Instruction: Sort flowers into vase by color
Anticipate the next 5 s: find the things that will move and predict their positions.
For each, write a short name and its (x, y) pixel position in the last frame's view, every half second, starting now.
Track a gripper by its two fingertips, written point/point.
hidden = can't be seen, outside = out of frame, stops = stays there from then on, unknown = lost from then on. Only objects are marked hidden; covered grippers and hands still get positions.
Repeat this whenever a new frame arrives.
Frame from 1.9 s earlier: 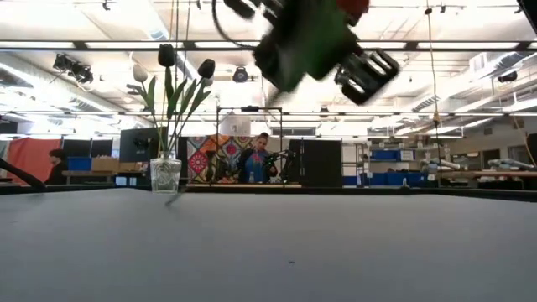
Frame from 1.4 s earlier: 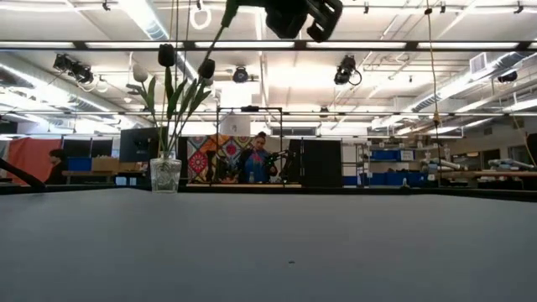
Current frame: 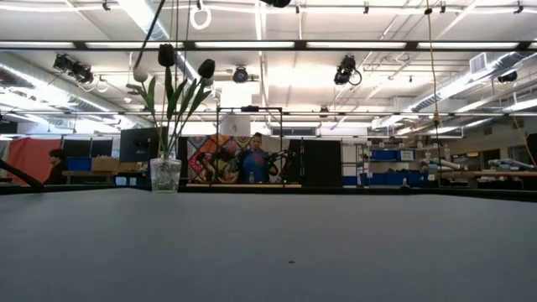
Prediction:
red artificial flower with green stem: (149, 34) (125, 31) (102, 28) (115, 16) (117, 18) (116, 18) (116, 18) hidden hidden hidden hidden

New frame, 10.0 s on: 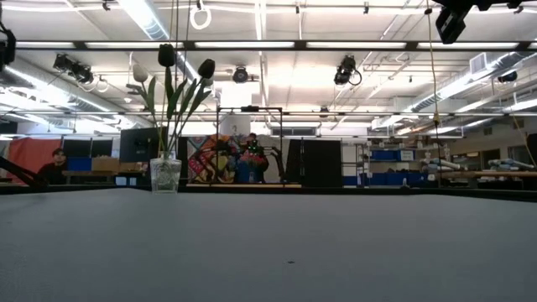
robot's left gripper: outside outside outside outside (174, 8)/(174, 7) (157, 10)/(157, 9) (156, 40)/(156, 40) (154, 68)/(153, 67) (155, 70)/(155, 70) (156, 76)/(155, 75) (142, 44)/(142, 43)
robot's right gripper: outside outside outside outside outside (343, 21)/(343, 22) (391, 46)/(391, 47) (400, 73)/(400, 73) (407, 78)/(407, 79) (407, 78)/(407, 80) (409, 82)/(408, 84)

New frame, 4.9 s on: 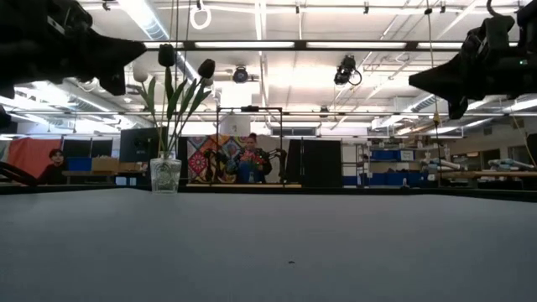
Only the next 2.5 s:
robot's left gripper: (145, 50)/(145, 50) (134, 26)/(134, 26) (124, 15)/(123, 14) stops
robot's right gripper: (409, 82)/(408, 84) (413, 64)/(413, 66) stops

